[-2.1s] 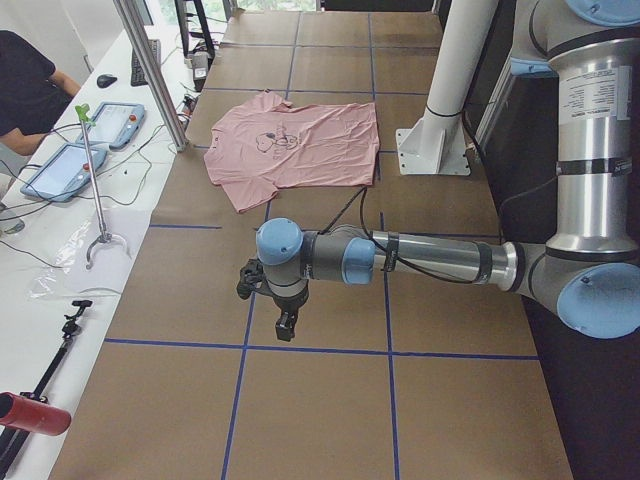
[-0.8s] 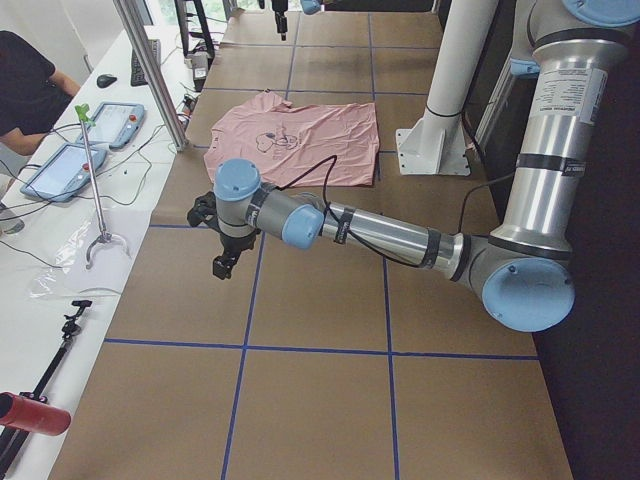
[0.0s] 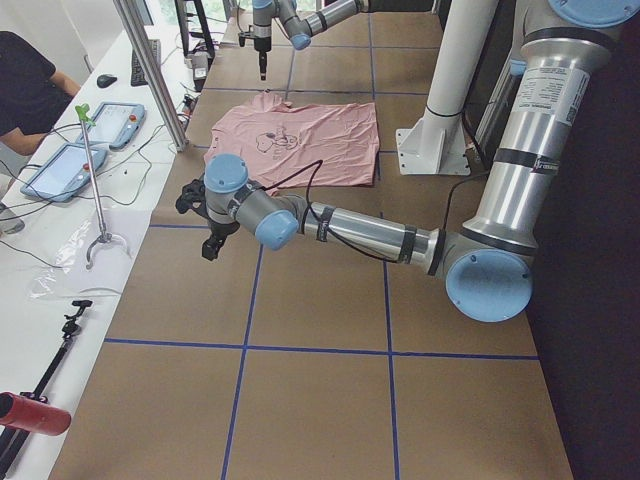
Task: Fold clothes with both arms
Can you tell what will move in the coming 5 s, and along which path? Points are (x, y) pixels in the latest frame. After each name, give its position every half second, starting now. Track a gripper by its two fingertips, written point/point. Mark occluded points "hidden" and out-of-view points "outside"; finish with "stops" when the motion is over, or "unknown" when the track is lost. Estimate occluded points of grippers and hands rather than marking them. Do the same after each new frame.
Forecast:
robot's left gripper: (214, 255)/(232, 228) (212, 247)/(229, 221) (211, 248)/(229, 222) (212, 248)/(230, 222) (211, 248)/(229, 222) (212, 249)/(229, 223) (212, 250)/(229, 224) (210, 248)/(228, 222) (208, 238)/(223, 213) (233, 207)/(239, 185) (235, 208)/(239, 188)
robot's right gripper: (264, 83)/(264, 75) (267, 92)/(268, 82) (269, 95)/(270, 86) (270, 96)/(270, 90) (266, 94)/(266, 93) (261, 98)/(261, 97) (264, 113)/(264, 113) (253, 121)/(253, 120) (254, 127)/(256, 118) (263, 116)/(267, 106) (261, 106)/(267, 96)

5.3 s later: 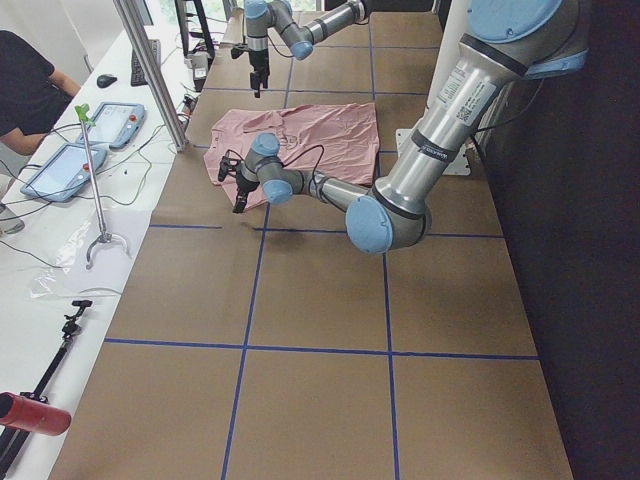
robot's left gripper: (235, 212)/(239, 192) (236, 217)/(240, 198) (236, 214)/(239, 200) (238, 205)/(238, 205) (247, 173)/(247, 173) (253, 145)/(253, 145) (254, 145)/(253, 135) (285, 149)/(283, 130) (314, 164)/(312, 144) (320, 160)/(318, 140) (322, 157)/(320, 136)
robot's right gripper: (259, 100)/(266, 91) (257, 95)/(265, 87) (257, 94)/(265, 86) (258, 94)/(265, 86) (261, 92)/(268, 83) (265, 85)/(271, 77) (268, 86)/(273, 78) (301, 92)/(305, 83) (343, 106)/(347, 96) (359, 110)/(363, 100) (364, 110)/(367, 100)

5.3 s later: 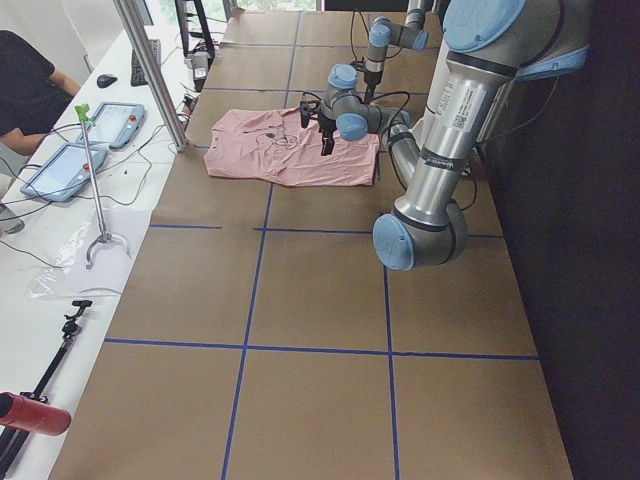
robot's left gripper: (323, 155)/(321, 134) (323, 154)/(321, 132) (323, 154)/(321, 133) (325, 154)/(323, 133) (357, 163)/(348, 145) (381, 176)/(368, 161) (380, 183)/(368, 169) (380, 186)/(368, 173) stops

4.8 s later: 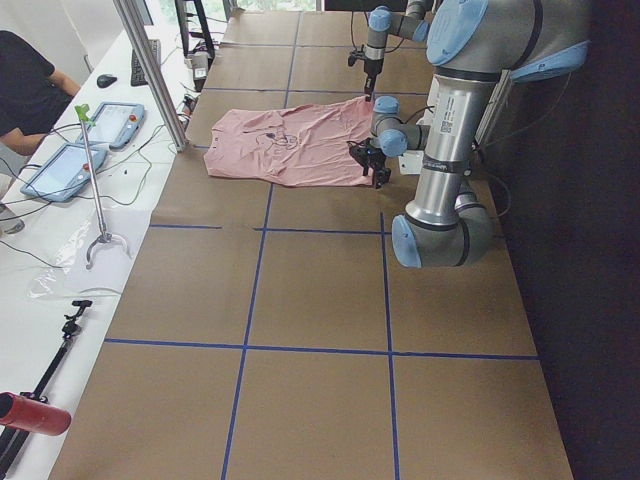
pink T-shirt: (293, 145) (293, 145) (293, 145) (301, 143) (304, 145) (308, 147) (304, 149) (295, 151) (288, 152) stops
robot's left gripper: (377, 188)/(365, 176) (373, 186)/(368, 181) (370, 179)/(370, 179) (380, 168)/(380, 168) (401, 150)/(400, 150) (390, 145)/(390, 145) (342, 149)/(341, 149) (294, 164)/(294, 163) (266, 186)/(266, 185) (261, 185)/(261, 185) (262, 182)/(262, 182)
robot's right gripper: (368, 102)/(368, 102) (368, 102)/(368, 102) (368, 101)/(368, 101) (374, 95)/(374, 95) (392, 82)/(392, 82) (371, 79)/(371, 79) (325, 82)/(326, 81) (282, 88)/(282, 88) (262, 97)/(263, 97) stops

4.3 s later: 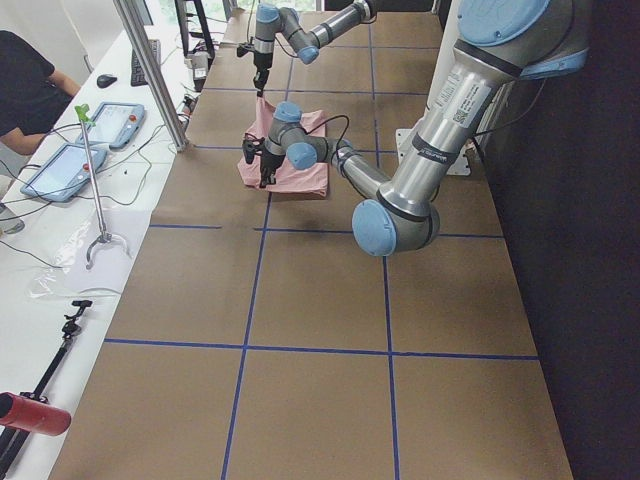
pink T-shirt: (284, 153) (284, 155) (285, 156) (285, 156) (285, 156) (285, 156) (285, 156) (289, 154) (299, 150) (310, 146) (321, 139)
robot's left gripper: (262, 188)/(262, 187) (261, 183)/(261, 182) (262, 183)/(261, 180) (264, 187)/(261, 171) (267, 174)/(264, 155) (272, 166)/(267, 146) (275, 162)/(271, 142) (276, 162)/(272, 142) (278, 162)/(273, 142) (285, 160)/(279, 140) (302, 154)/(295, 135)
robot's right gripper: (261, 98)/(261, 97) (260, 98)/(260, 98) (260, 102)/(263, 98) (261, 100)/(268, 93) (296, 104)/(301, 97) (314, 117)/(318, 108) (317, 119)/(321, 111) (320, 116)/(320, 115) (326, 112)/(326, 112) (358, 104)/(358, 104) (390, 100)/(390, 100)

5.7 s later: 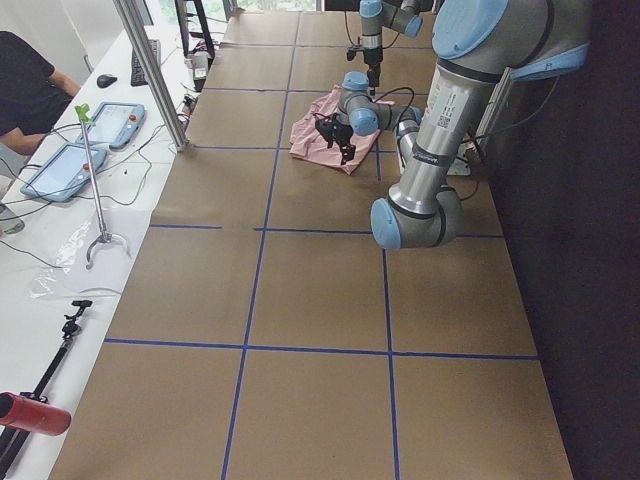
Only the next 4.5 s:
pink T-shirt: (337, 129) (337, 129) (337, 129) (335, 129) (330, 131) (320, 137) (309, 142) (303, 146) stops
robot's left gripper: (341, 164)/(329, 149) (355, 173)/(342, 159) (356, 177)/(345, 164) (348, 171)/(347, 170) (329, 168)/(329, 168) (289, 167)/(289, 167) (254, 158)/(254, 158) (242, 162)/(242, 160) (257, 162)/(251, 144) (318, 161)/(306, 145)
robot's right gripper: (374, 97)/(377, 89) (364, 94)/(369, 87) (363, 93)/(367, 86) (362, 93)/(367, 86) (361, 92)/(366, 85) (359, 91)/(364, 84) (355, 90)/(361, 84) (353, 91)/(359, 85) stops

